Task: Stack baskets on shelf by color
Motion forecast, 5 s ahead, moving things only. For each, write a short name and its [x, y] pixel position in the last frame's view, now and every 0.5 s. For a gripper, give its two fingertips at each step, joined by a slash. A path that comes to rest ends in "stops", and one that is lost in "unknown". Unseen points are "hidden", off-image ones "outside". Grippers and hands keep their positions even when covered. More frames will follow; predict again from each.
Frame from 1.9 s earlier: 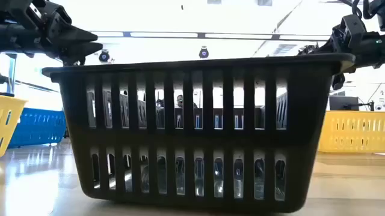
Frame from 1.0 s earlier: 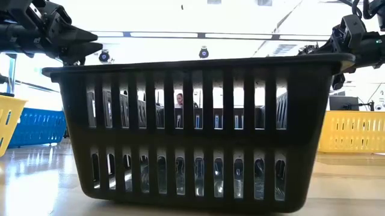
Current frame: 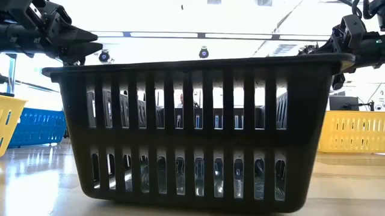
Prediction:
small black basket: hidden hidden hidden hidden hidden hidden hidden hidden hidden [153, 122] [153, 101]
robot's left gripper: [101, 45]/[97, 38] [101, 45]/[97, 38] [104, 49]/[101, 42] [104, 31]/[101, 21] [110, 3]/outside [136, 17]/[132, 7] [144, 44]/[138, 37] [141, 84]/[133, 81] [138, 120]/[129, 119] [135, 124]/[134, 124] [138, 84]/[138, 84]

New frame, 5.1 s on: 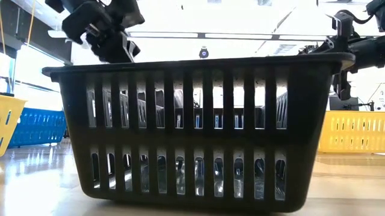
small black basket: [153, 96] [148, 81] [144, 96] [144, 101] [143, 106] [143, 109] stops
robot's left gripper: [140, 76]/[139, 76] [148, 74]/[148, 74] [151, 98]/[151, 98] [151, 103]/[151, 103] [151, 103]/[150, 104] [151, 101]/[150, 103] [158, 82]/[156, 84] [155, 47]/[155, 44] [144, 43]/[143, 39] stops
robot's right gripper: [295, 64]/[296, 77] [294, 65]/[296, 77] [294, 62]/[295, 75] [295, 37]/[293, 51] [297, 26]/[294, 41] [298, 23]/[294, 38] [296, 7]/[293, 22] [280, 3]/[278, 19] [311, 17]/[308, 34] [356, 56]/[345, 69] [367, 110]/[355, 114]

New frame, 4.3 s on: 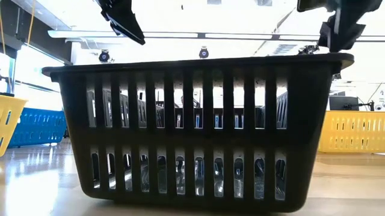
yellow basket: [357, 131] [356, 127] [354, 123] [353, 119] [299, 65] [243, 39] [230, 65] [234, 93] [238, 106] [239, 109] [240, 110]
robot's right gripper: [342, 39]/[334, 55] [363, 90]/[352, 98] [365, 128]/[356, 128] [364, 107]/[364, 107] [316, 39]/[316, 39] [241, 20]/[241, 20] [236, 63]/[236, 63] [238, 98]/[238, 98] [240, 107]/[240, 107] [244, 108]/[243, 107] [245, 102]/[245, 102]

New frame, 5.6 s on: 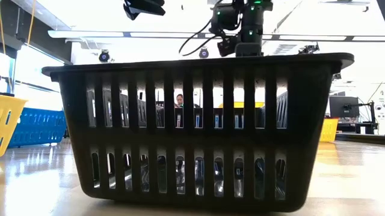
blue basket: [214, 127] [214, 127] [214, 127] [214, 127] [216, 124] [219, 121] [221, 118] hidden hidden hidden hidden
robot's left gripper: [165, 13]/[164, 5] [200, 12]/[199, 4] [215, 56]/[215, 51] [215, 101]/[213, 101] [213, 114]/[211, 115] [210, 124]/[209, 124] [209, 120]/[209, 120] [193, 82]/[193, 82] [190, 83]/[190, 83] [195, 83]/[195, 83] [194, 95]/[194, 95]
robot's right gripper: [245, 88]/[245, 88] [239, 66]/[242, 67] [241, 60]/[244, 62] [241, 60]/[245, 62] [241, 60]/[245, 62] [241, 60]/[245, 62] [242, 61]/[245, 62] [244, 62]/[248, 63] [247, 50]/[251, 52] [248, 46]/[251, 48] [248, 46]/[251, 48]

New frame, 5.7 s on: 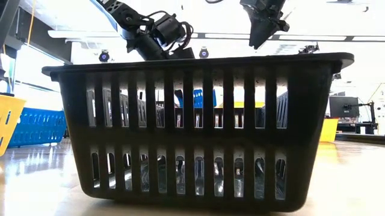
blue basket: [196, 98] [197, 102] [198, 106] stops
robot's left gripper: [194, 102]/[194, 102] [194, 105]/[194, 105] [194, 104]/[194, 105] [198, 101]/[198, 102] [199, 90]/[199, 91] [200, 65]/[200, 65] [176, 30]/[176, 29] [155, 23]/[155, 21] [154, 23]/[155, 21] [153, 25]/[153, 23] [152, 26]/[152, 24]
robot's right gripper: [250, 47]/[253, 49] [251, 47]/[254, 49] [252, 48]/[256, 49] [255, 48]/[258, 50] [259, 49]/[263, 51] [275, 46]/[277, 47] [287, 42]/[289, 43] [313, 66]/[314, 68] [313, 89]/[311, 89] [303, 100]/[301, 98] [312, 118]/[309, 115]

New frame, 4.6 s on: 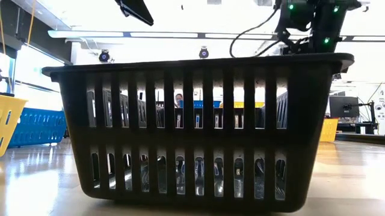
yellow basket: [313, 130] [313, 130] [313, 130] [323, 128] [305, 91] [268, 49] [239, 48] [239, 74] [240, 96] [240, 100] [241, 104]
robot's left gripper: [153, 25]/[153, 23] [152, 26]/[152, 24] [152, 26]/[152, 25] [152, 26]/[152, 25] [152, 27]/[152, 25] [150, 28]/[151, 26] [140, 35]/[140, 33] [137, 36]/[138, 34] [135, 37]/[136, 36] stops
robot's right gripper: [305, 103]/[302, 101] [312, 120]/[309, 117] [314, 133]/[312, 129] [324, 130]/[324, 130] [312, 94]/[312, 94] [256, 42]/[256, 42] [240, 61]/[240, 61] [243, 89]/[243, 89] [244, 92]/[244, 92] [245, 95]/[245, 95] [245, 95]/[244, 94]

